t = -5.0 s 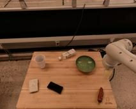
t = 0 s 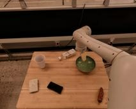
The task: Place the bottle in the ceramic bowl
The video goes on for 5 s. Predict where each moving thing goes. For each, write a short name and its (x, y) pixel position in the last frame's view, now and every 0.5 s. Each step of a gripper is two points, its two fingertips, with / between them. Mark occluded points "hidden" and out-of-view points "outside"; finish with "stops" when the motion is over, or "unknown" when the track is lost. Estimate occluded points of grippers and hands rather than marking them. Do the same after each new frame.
robot's right gripper: (83, 61)/(76, 51) (82, 61)/(75, 51) (79, 60)/(72, 51) (76, 61)/(69, 52) (75, 61)/(69, 54) (74, 60)/(69, 55) (72, 59)/(71, 58) (74, 60)/(73, 59) (74, 61)/(73, 60) (76, 62)/(75, 61) (78, 63)/(77, 62)

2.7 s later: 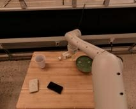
robot's right gripper: (73, 60)/(70, 57) (72, 59)/(72, 59) (73, 60)/(73, 60) (75, 62)/(74, 60) (76, 62)/(76, 62) (78, 63)/(76, 61) (75, 60)/(67, 54) (74, 59)/(64, 54) (73, 59)/(64, 54) (71, 60)/(66, 57) (69, 59)/(69, 58)

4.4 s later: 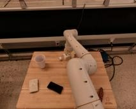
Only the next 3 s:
clear plastic bottle with white label: (68, 56) (69, 56) (71, 55) (74, 54) (78, 53) (83, 56) (88, 59)
robot's right gripper: (72, 60)/(66, 56) (70, 59)/(69, 58) (70, 57)/(70, 57) (73, 56)/(72, 55) (78, 56)/(77, 56) (85, 62)/(81, 58) (93, 65)/(84, 57)

